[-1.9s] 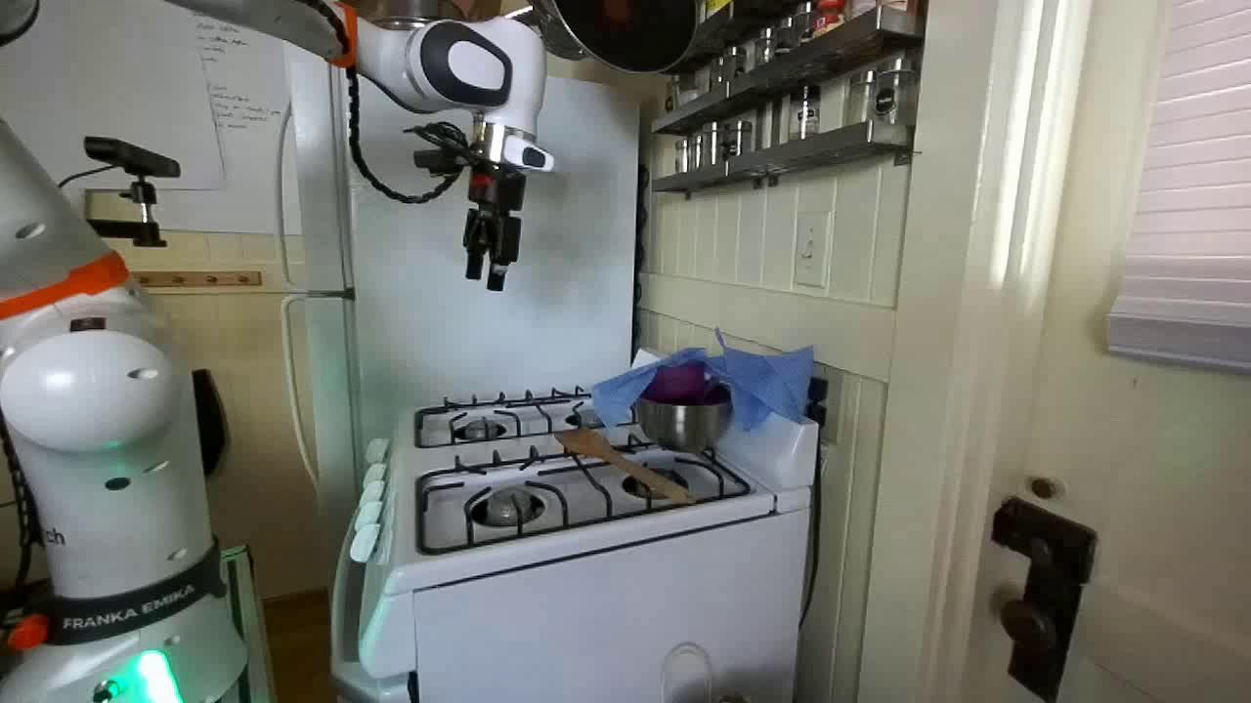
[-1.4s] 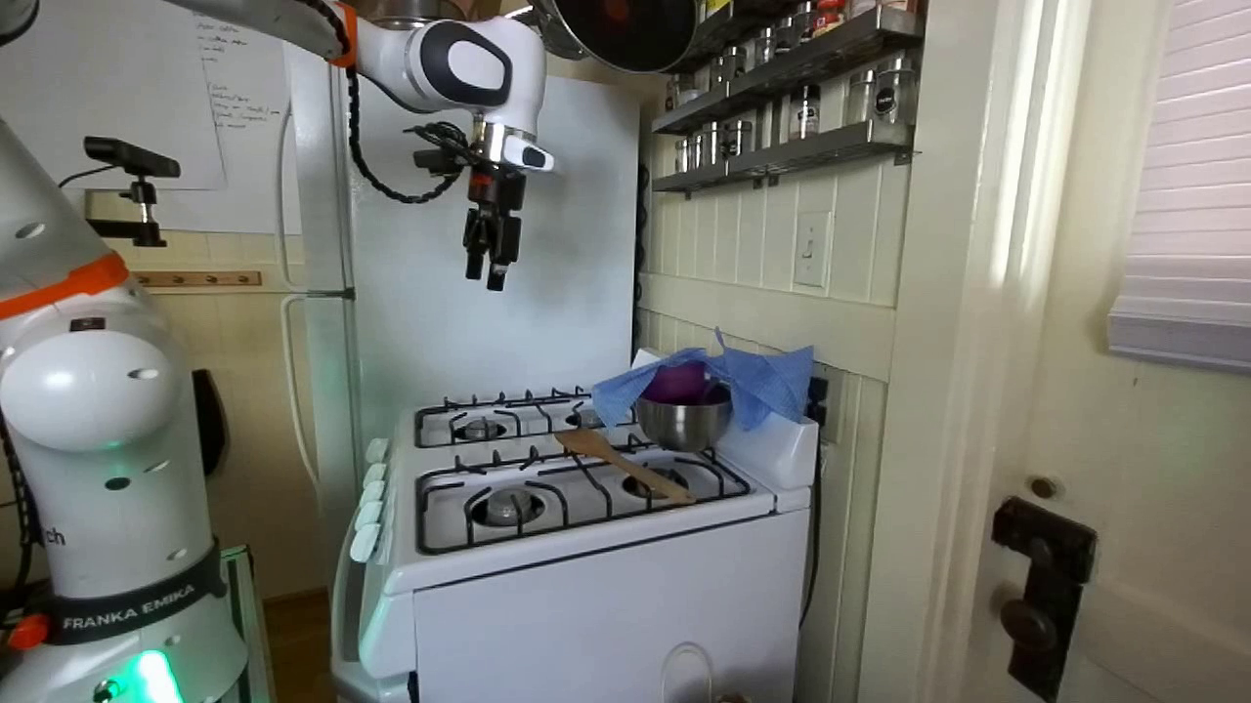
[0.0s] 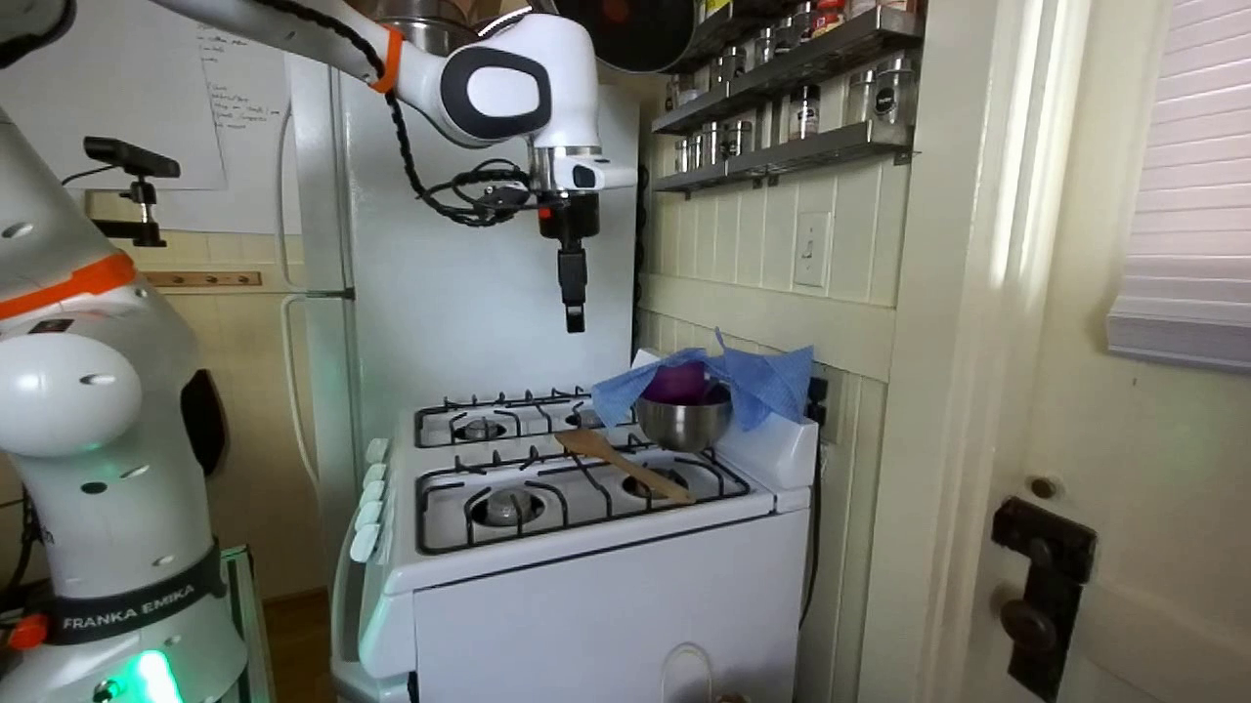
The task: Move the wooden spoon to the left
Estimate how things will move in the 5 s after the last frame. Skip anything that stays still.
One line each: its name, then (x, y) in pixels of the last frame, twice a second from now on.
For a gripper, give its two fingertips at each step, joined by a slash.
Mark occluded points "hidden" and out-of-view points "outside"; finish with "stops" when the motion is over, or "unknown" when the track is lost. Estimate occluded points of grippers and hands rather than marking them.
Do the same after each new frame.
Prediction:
wooden spoon: (622, 465) (622, 465) (622, 465) (622, 465) (622, 465) (622, 465) (622, 465) (620, 464) (612, 463) (601, 459) (557, 423)
gripper: (577, 332)/(575, 313) (576, 370)/(596, 345) (581, 380)/(610, 355) (593, 438)/(636, 416) (614, 454)/(658, 437) (614, 460)/(658, 444) (632, 482)/(676, 466) (642, 502)/(676, 491) (658, 507)/(672, 503) (653, 495)/(666, 490) (621, 457)/(630, 451)

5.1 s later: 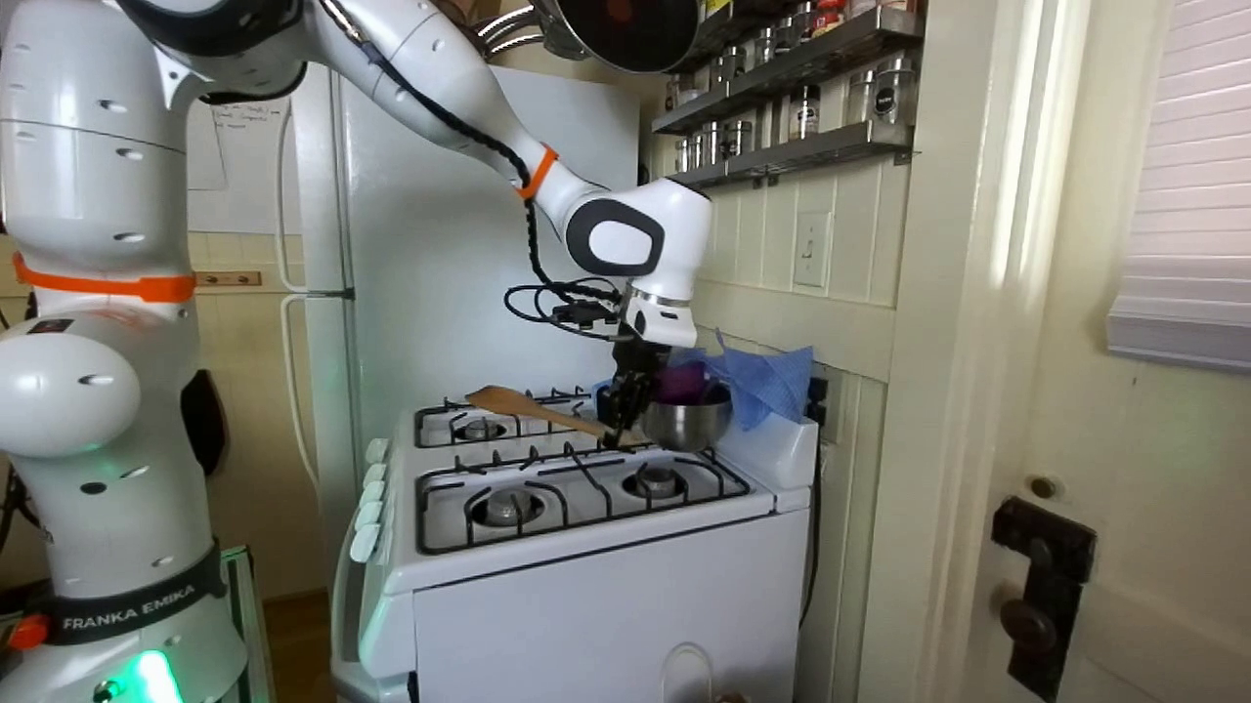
wooden spoon: (545, 414) (530, 392) (514, 370) (510, 367) (516, 369) (530, 368) (536, 377) stops
gripper: (610, 448)/(619, 443) (588, 425)/(595, 422) (581, 387)/(586, 385) (578, 384)/(581, 384) (584, 382)/(587, 382) (603, 371)/(603, 371) (607, 375)/(603, 375) (609, 374)/(605, 374) (607, 371)/(603, 371) (598, 367)/(595, 366) (598, 381)/(595, 380)

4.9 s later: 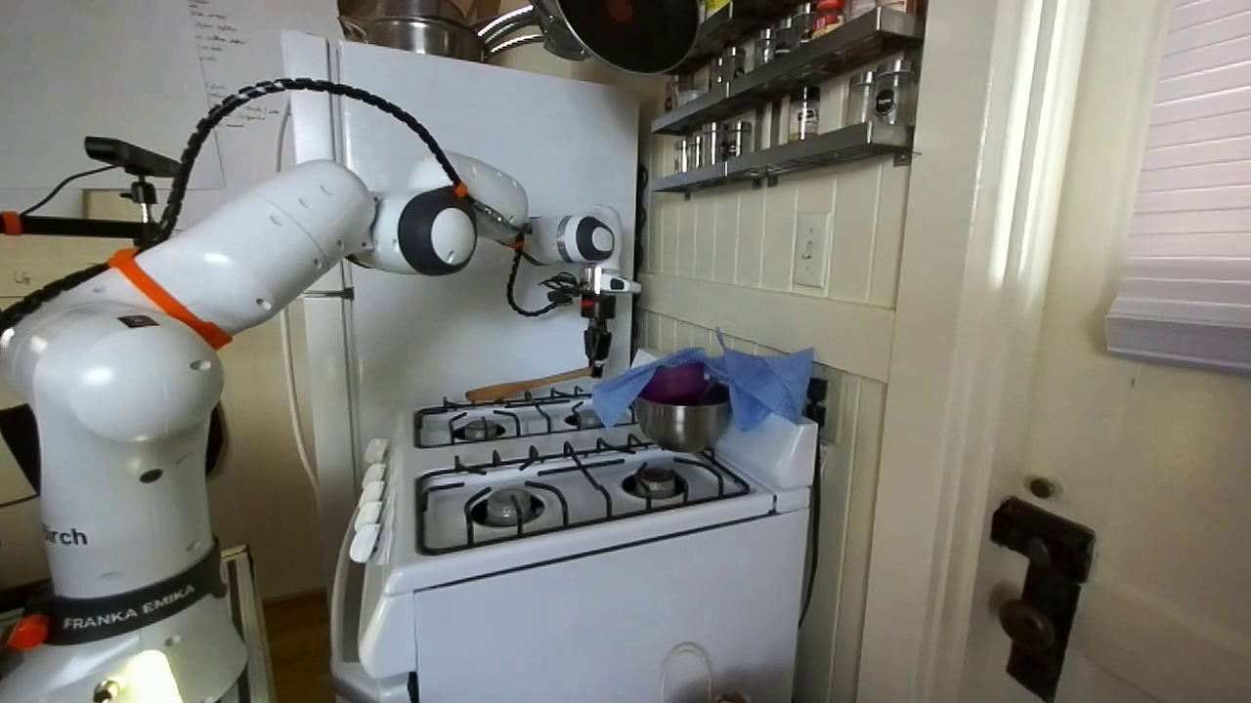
gripper: (598, 377)/(595, 375) (593, 386)/(589, 384) (584, 389)/(581, 387) (584, 391)/(580, 389) (587, 391)/(578, 384) (581, 360)/(573, 356) (592, 325)/(594, 322) (606, 315)/(610, 313) (615, 334)/(614, 333) (584, 370)/(586, 364) (553, 369)/(567, 355)

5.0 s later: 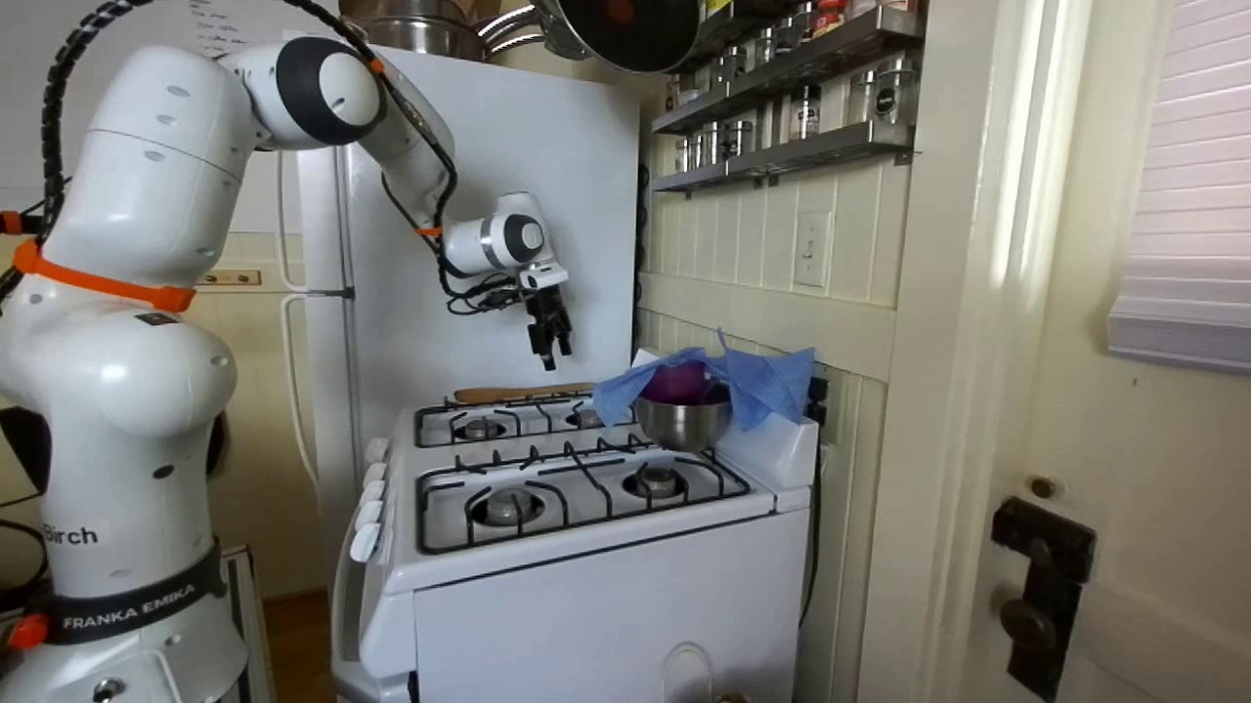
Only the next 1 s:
gripper: (553, 369)/(567, 355) (548, 369)/(564, 357) (502, 362)/(524, 358)

